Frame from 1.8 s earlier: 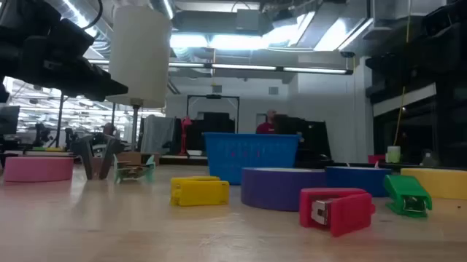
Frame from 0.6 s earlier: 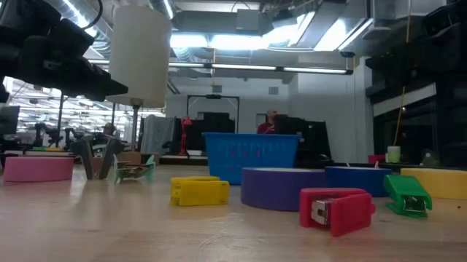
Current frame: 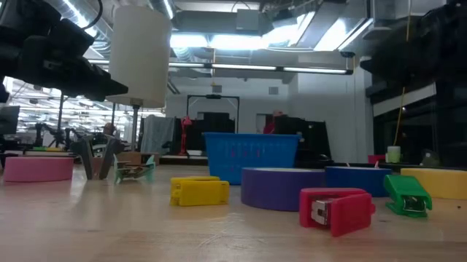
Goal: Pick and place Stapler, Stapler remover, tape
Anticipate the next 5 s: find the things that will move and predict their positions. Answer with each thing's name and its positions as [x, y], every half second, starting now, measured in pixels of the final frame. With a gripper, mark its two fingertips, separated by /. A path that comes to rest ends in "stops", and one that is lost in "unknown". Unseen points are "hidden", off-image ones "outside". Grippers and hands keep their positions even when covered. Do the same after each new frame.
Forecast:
blue tape roll: [358, 181] [358, 181] [358, 181] [358, 181] [358, 181] [358, 181] [358, 181] [361, 180] [353, 142] [343, 100] [327, 83]
robot's right gripper: [376, 47]/[362, 61] [379, 44]/[362, 61] [353, 73]/[343, 75] [326, 63]/[311, 72] [353, 56]/[322, 81] [413, 96]/[353, 116] [403, 176]/[352, 173] [379, 181]/[370, 180] [360, 143]/[351, 144] [356, 84]/[348, 87] [337, 73]/[330, 77]

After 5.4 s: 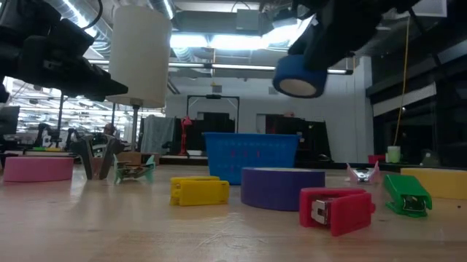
blue tape roll: [300, 76] [274, 85] [258, 111] [256, 152] [254, 159] [252, 165] [250, 170] stops
robot's right gripper: [302, 65]/[297, 69] [270, 77]/[269, 79] [244, 102]/[242, 103] [246, 145]/[245, 146] [246, 148]/[245, 148] [246, 147]/[244, 148] [245, 127]/[243, 131] [252, 100]/[248, 106] [276, 82]/[260, 88] [331, 54]/[294, 60] [332, 123]/[289, 118]

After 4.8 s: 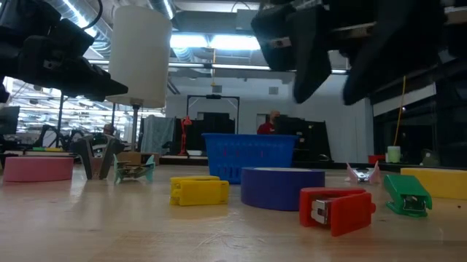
purple tape roll: [283, 188] [283, 188] [281, 160] [279, 131] [252, 89] [244, 105] [248, 126] [252, 147] [255, 167] stops
robot's right gripper: [334, 96]/[291, 95] [331, 181]/[290, 170] [308, 186]/[290, 180] [298, 124]/[290, 123] [258, 85]/[253, 85] [243, 92]/[242, 95] [245, 123]/[244, 126] [245, 146]/[244, 148] [245, 146]/[243, 150] [232, 101]/[227, 112] [267, 41]/[257, 54]

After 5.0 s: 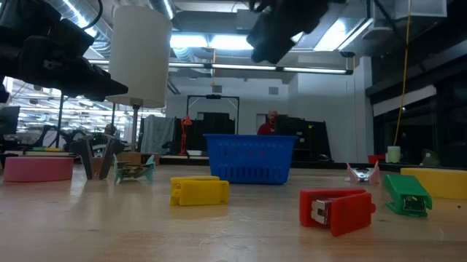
yellow tape roll: [439, 183] [439, 183] [439, 183] [439, 183] [438, 183] [428, 177] [417, 170] [407, 163] [359, 125] [305, 84] [278, 80]
robot's right gripper: [267, 41]/[257, 54] [352, 42]/[333, 56] [458, 121]/[434, 128] [463, 162]/[441, 162] [463, 183]/[439, 180] [454, 183]/[447, 183] [447, 168]/[440, 168] [421, 161]/[414, 161] [368, 123]/[364, 125] [304, 70]/[302, 72] [280, 73]/[279, 75]

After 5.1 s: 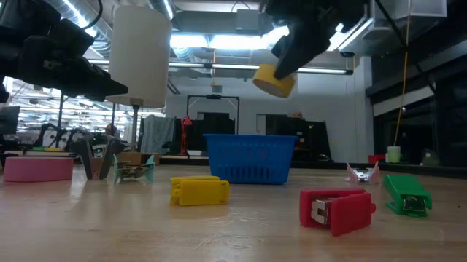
yellow tape roll: [274, 81] [258, 87] [250, 106] [253, 138] [251, 148] stops
robot's right gripper: [275, 75]/[274, 76] [262, 84]/[260, 85] [250, 101]/[248, 102] [256, 144]/[255, 144] [253, 145]/[251, 145] [252, 144]/[250, 144] [252, 144]/[250, 144] [253, 143]/[250, 144] [254, 145]/[248, 144] [253, 145]/[250, 145] [254, 144]/[254, 144]

